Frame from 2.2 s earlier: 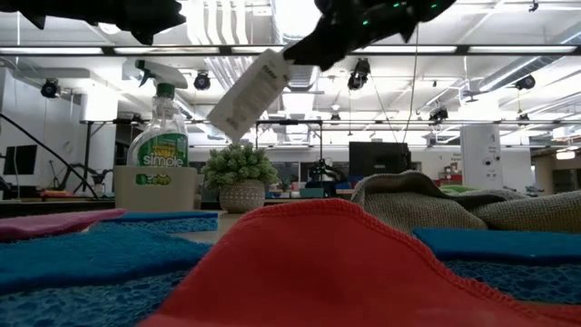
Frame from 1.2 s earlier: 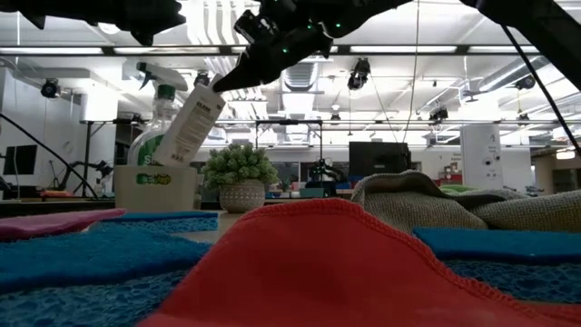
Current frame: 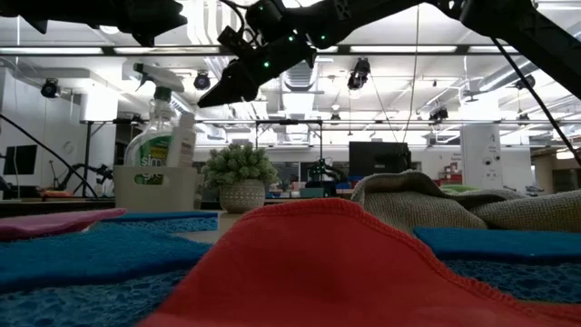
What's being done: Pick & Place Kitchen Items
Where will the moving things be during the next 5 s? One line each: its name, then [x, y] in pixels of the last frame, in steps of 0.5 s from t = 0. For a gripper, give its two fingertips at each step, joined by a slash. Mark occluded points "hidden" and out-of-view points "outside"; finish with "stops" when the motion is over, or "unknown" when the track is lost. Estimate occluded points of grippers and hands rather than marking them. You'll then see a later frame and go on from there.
robot's left gripper: [185, 20]/[180, 11] outside [145, 9]/outside [141, 17]/[126, 3] [148, 31]/[134, 16] [156, 46]/[143, 29] [169, 35]/[156, 20] [182, 20]/[167, 5] [183, 47]/[171, 33] [165, 52]/[149, 36] [125, 36]/[95, 20]
robot's right gripper: [200, 100]/[204, 97] [179, 36]/[177, 46] outside outside [316, 11]/[316, 28] [343, 49]/[343, 64] [358, 133]/[368, 136] [343, 40]/[335, 56] [393, 31]/[378, 50] [390, 51]/[379, 63] [385, 70]/[375, 82]

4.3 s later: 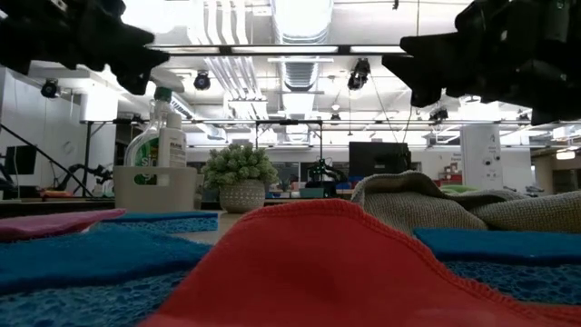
green cloth: [438, 198] [438, 198] [438, 198] [438, 198] [438, 198] [438, 198] [437, 198] [436, 197] [398, 183] [350, 132] [295, 85]
robot's left gripper: [167, 56]/[151, 40] [154, 55]/[138, 43] [113, 27]/[81, 13] [123, 51]/[99, 40] [128, 54]/[106, 43] [132, 53]/[111, 42] [132, 51]/[112, 40] [132, 51]/[112, 40] [133, 51]/[113, 39] [134, 36]/[114, 22] [154, 23]/[139, 8]
robot's right gripper: [397, 46]/[383, 62] [385, 65]/[376, 76] [384, 80]/[375, 93] [367, 132]/[367, 139] [384, 145]/[390, 144] [403, 159]/[409, 157] [405, 193]/[411, 188] [410, 211]/[414, 207] [386, 187]/[386, 187] [338, 71]/[338, 71] outside

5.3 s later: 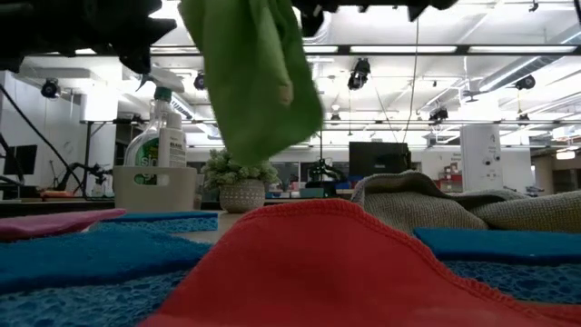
green cloth: [254, 68] [222, 62] [231, 56] [227, 56] [198, 50] [153, 38] [20, 11] hidden hidden hidden hidden
robot's left gripper: [175, 22]/[162, 7] [200, 5]/outside outside outside outside outside outside outside outside outside outside
robot's right gripper: outside outside outside outside outside outside outside outside outside stops

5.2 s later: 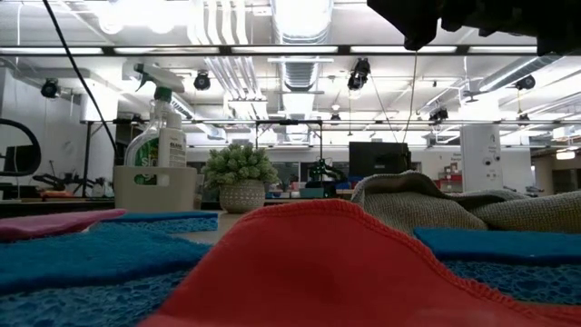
robot's left gripper: outside outside outside outside [45, 82]/[32, 81] outside outside outside outside outside outside

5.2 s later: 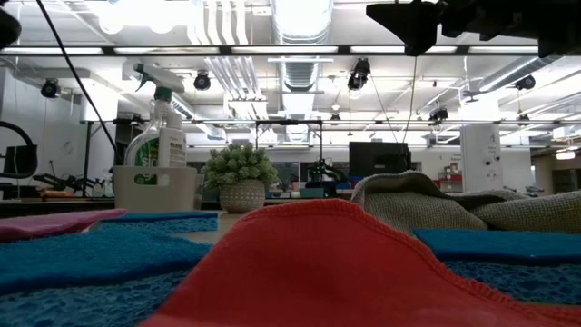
grey towel: [468, 205] [468, 205] [468, 205] [468, 205] [468, 205] [468, 205] [465, 204] [436, 182] [315, 130] [239, 95] [225, 80]
robot's left gripper: outside outside outside outside outside [157, 19]/[141, 10] [158, 20]/[141, 11] [158, 23]/[142, 13] [157, 21]/[140, 11] outside [186, 20]/outside
robot's right gripper: outside/[367, 13] outside/[367, 14] outside/[366, 24] [355, 20]/[336, 49] [372, 57]/[346, 90] [431, 148]/[390, 169] [432, 229]/[402, 216] [386, 196]/[384, 196] [230, 19]/[230, 19] outside outside

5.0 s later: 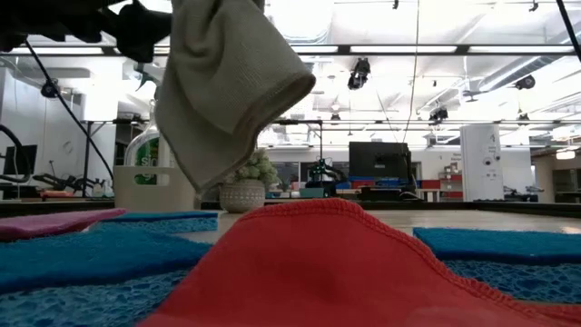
grey towel: [225, 80] [223, 53] [214, 55] [163, 45] [50, 18] hidden hidden hidden hidden hidden hidden
robot's left gripper: [186, 20]/outside [224, 12]/outside [233, 21]/[230, 17] [189, 19]/[189, 18] outside outside outside outside outside outside outside

